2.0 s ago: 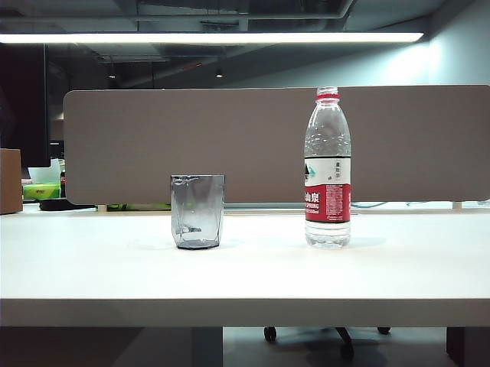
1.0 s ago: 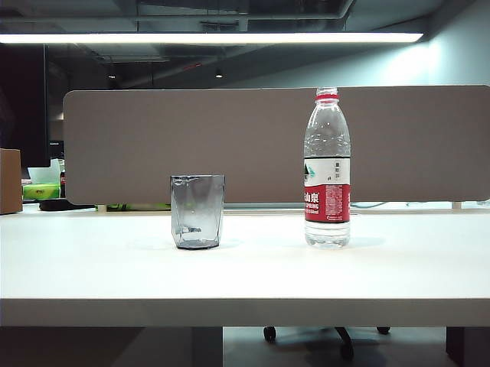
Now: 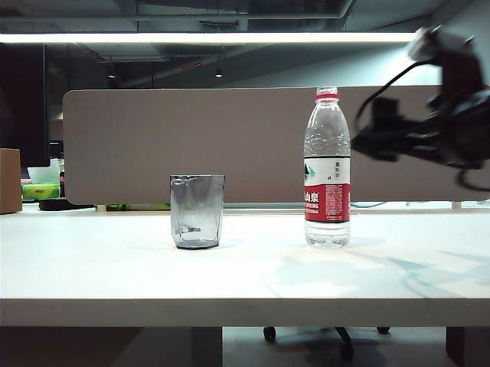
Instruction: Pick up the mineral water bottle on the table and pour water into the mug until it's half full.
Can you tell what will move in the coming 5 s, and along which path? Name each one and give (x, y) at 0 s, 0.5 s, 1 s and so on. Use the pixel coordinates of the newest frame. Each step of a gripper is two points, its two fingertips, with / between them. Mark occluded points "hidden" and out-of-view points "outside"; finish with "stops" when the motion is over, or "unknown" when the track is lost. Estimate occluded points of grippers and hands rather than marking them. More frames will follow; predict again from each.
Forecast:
clear water bottle with red label: (328, 171) (328, 171) (328, 171) (327, 171) (322, 170) (314, 161) (301, 130) (280, 118) (288, 142) (294, 155) (277, 157)
robot's right gripper: (354, 144)/(407, 150) (315, 158)/(362, 164) (300, 175)/(344, 181) (299, 185)/(335, 189) (294, 185)/(328, 189) (293, 186)/(324, 188) (285, 142)/(311, 139) (270, 138)/(291, 126) (288, 173)/(300, 152) (298, 177)/(305, 154) (284, 183)/(287, 157)

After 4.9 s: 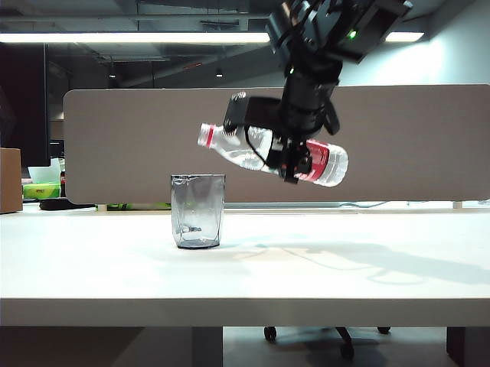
clear water bottle with red label: (275, 154) (286, 166) (292, 165) (296, 162) (287, 159) (284, 157) (281, 158) (279, 158) (285, 162) (291, 170) (289, 170)
robot's right gripper: (284, 175)/(288, 150) (295, 186)/(295, 160) (304, 184)/(303, 158) (309, 181)/(306, 154) (299, 176)/(296, 149) (298, 175)/(295, 148) (294, 176)/(297, 150) (263, 170)/(287, 162) (263, 164)/(288, 165) (265, 183)/(301, 188) (270, 172)/(318, 179)

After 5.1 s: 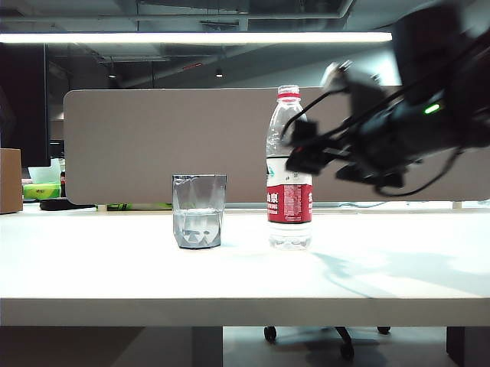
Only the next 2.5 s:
robot's right gripper: (284, 169)/(334, 177) (367, 89)/(368, 89) (328, 94)/(329, 95) outside outside outside

